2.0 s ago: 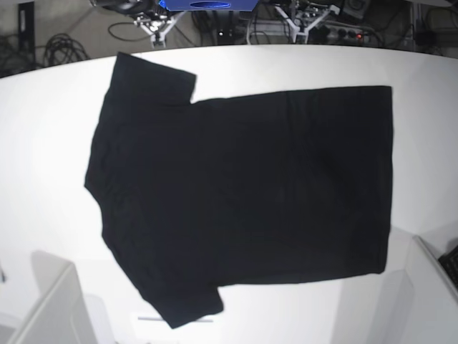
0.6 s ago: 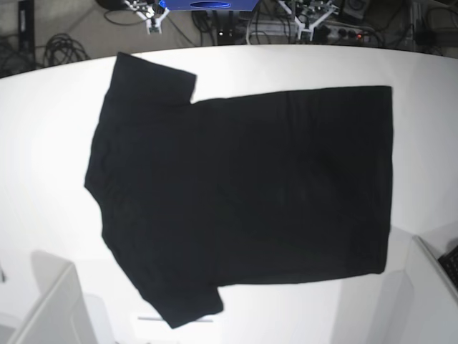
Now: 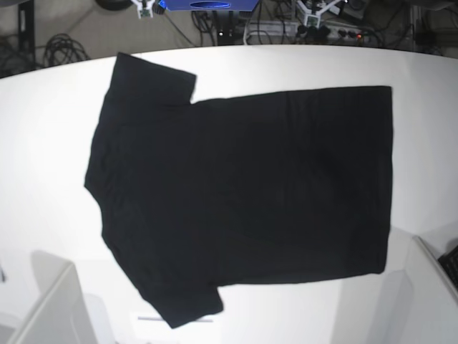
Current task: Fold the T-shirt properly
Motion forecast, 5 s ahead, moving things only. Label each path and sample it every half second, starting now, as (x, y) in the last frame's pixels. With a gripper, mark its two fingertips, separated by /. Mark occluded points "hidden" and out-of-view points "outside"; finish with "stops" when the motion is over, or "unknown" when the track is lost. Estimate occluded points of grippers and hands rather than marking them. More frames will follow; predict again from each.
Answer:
robot's left gripper: (308, 7)/(307, 7) (327, 4)/(327, 4) (325, 10)/(325, 10) (343, 31)/(343, 31) (356, 46)/(348, 45) (388, 68)/(372, 67) (397, 65)/(383, 67) (398, 74)/(386, 78) (399, 79)/(388, 85) (390, 97)/(380, 103) (381, 97)/(380, 98)
robot's right gripper: outside outside (96, 5)/(96, 5) (83, 58)/(83, 58) (105, 109)/(90, 98) (101, 102)/(90, 88) (117, 98)/(108, 89) (128, 88)/(127, 87) stops

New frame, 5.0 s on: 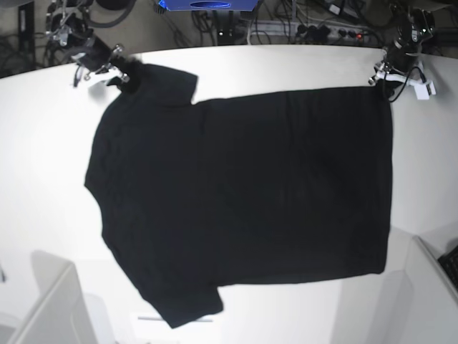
black T-shirt: (238, 188) (238, 178) (240, 167) (242, 167) (244, 173) (246, 184) (246, 192) (243, 198) stops
robot's left gripper: (381, 97)/(380, 98) (382, 90)/(382, 90) (388, 76)/(388, 76) (394, 98)/(393, 98) (391, 112)/(390, 112) (391, 123)/(391, 124) (400, 144)/(399, 145) (400, 151)/(400, 151) (401, 156)/(401, 157) (403, 162)/(402, 162) (424, 154)/(414, 166)
robot's right gripper: (128, 90)/(128, 90) (126, 74)/(125, 73) (128, 64)/(127, 63) (125, 99)/(125, 98) (130, 133)/(129, 133) (128, 166)/(128, 165) (131, 178)/(130, 177) (131, 196)/(131, 195) (146, 205)/(145, 204) (138, 211)/(138, 211) (138, 213)/(128, 200)

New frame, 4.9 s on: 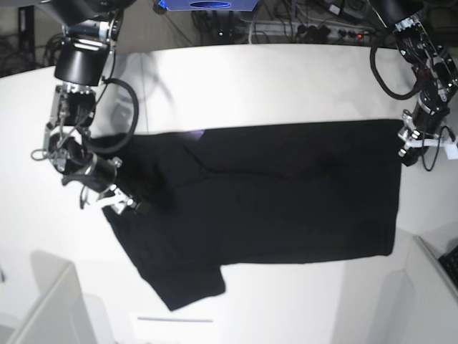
black T-shirt: (243, 200) (243, 200) (243, 200) (243, 200) (243, 200) (243, 200) (241, 198) (243, 185) (244, 169) (244, 155) (243, 144)
robot's left gripper: (412, 157)/(405, 165) (447, 141)/(434, 154) (434, 114)/(422, 127) (410, 116)/(400, 129) (399, 135)/(389, 149) (399, 138)/(389, 152) (392, 140)/(391, 141) (396, 126)/(396, 127) (398, 112)/(397, 113) (397, 95)/(396, 96) (397, 85)/(396, 86)
robot's right gripper: (145, 216)/(133, 203) (98, 184)/(92, 169) (104, 142)/(100, 126) (99, 155)/(96, 139) (99, 155)/(96, 139) (99, 159)/(96, 143) (96, 147)/(96, 146) (92, 136)/(92, 134) (90, 118)/(89, 117) (91, 98)/(90, 97) (89, 85)/(88, 84)

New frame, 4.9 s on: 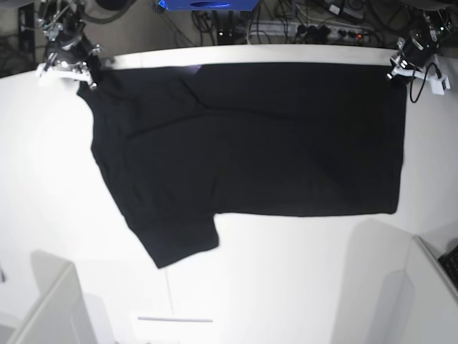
robot's left gripper: (397, 86)/(396, 87) (397, 82)/(396, 83) (397, 80)/(396, 81) (408, 76)/(393, 88) (452, 79)/(437, 93) (451, 112)/(436, 121) (441, 119)/(440, 119) (441, 121)/(441, 121) (442, 120)/(441, 121) (440, 115)/(440, 115) (449, 129)/(439, 137)
robot's right gripper: (89, 86)/(88, 85) (89, 79)/(89, 78) (89, 79)/(89, 78) (91, 90)/(84, 72) (56, 99)/(50, 80) (87, 173)/(75, 157) (96, 213)/(85, 196) (121, 243)/(103, 231) (132, 242)/(112, 233) (159, 243)/(138, 237) (146, 237)/(146, 236)

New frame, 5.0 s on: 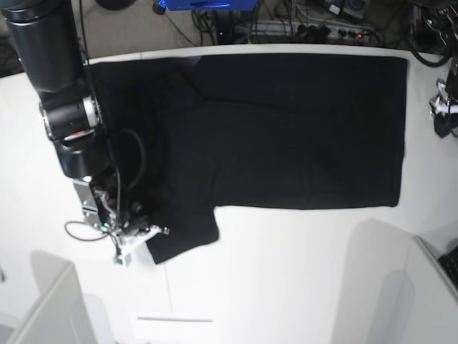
black T-shirt: (244, 138) (244, 138) (244, 138) (244, 138) (244, 138) (243, 138) (243, 138) (241, 137) (238, 132) (234, 126) (233, 117)
robot's left gripper: (449, 129)/(439, 137) (434, 174)/(414, 188) (423, 200)/(399, 210) (408, 206)/(382, 215) (398, 207)/(381, 213) (384, 208)/(383, 209) (391, 199)/(390, 199) (390, 196)/(389, 195) (403, 180)/(402, 180) (398, 158)/(397, 158) (407, 139)/(406, 139)
robot's right gripper: (146, 237)/(146, 236) (147, 237)/(146, 236) (147, 237)/(146, 236) (147, 237)/(146, 236) (147, 237)/(146, 236) (147, 237)/(146, 237) (138, 239)/(138, 239) (129, 232)/(128, 232) (129, 220)/(129, 220) (127, 209)/(126, 209) (115, 201)/(114, 201)

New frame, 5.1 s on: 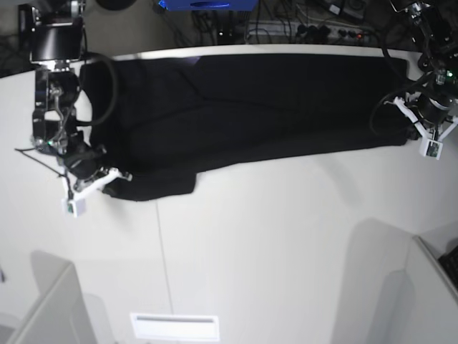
black T-shirt: (233, 115) (235, 111) (237, 108) (240, 104) (243, 101) (245, 97) stops
robot's left gripper: (407, 138)/(406, 137) (408, 134)/(407, 134) (407, 130)/(406, 130) (423, 118)/(422, 118) (421, 105)/(420, 105) (419, 91)/(418, 91) (419, 91)/(418, 90) (418, 87)/(417, 86) (427, 89)/(409, 82) (436, 88)/(416, 82) (397, 87)/(396, 87)
robot's right gripper: (114, 197)/(113, 197) (114, 184)/(113, 184) (111, 167)/(110, 167) (106, 160)/(105, 160) (111, 138)/(110, 138) (118, 129)/(117, 129) (109, 116)/(108, 116) (110, 104)/(109, 103) (110, 104)/(107, 102) (77, 105)/(65, 92) (129, 117)/(129, 117)

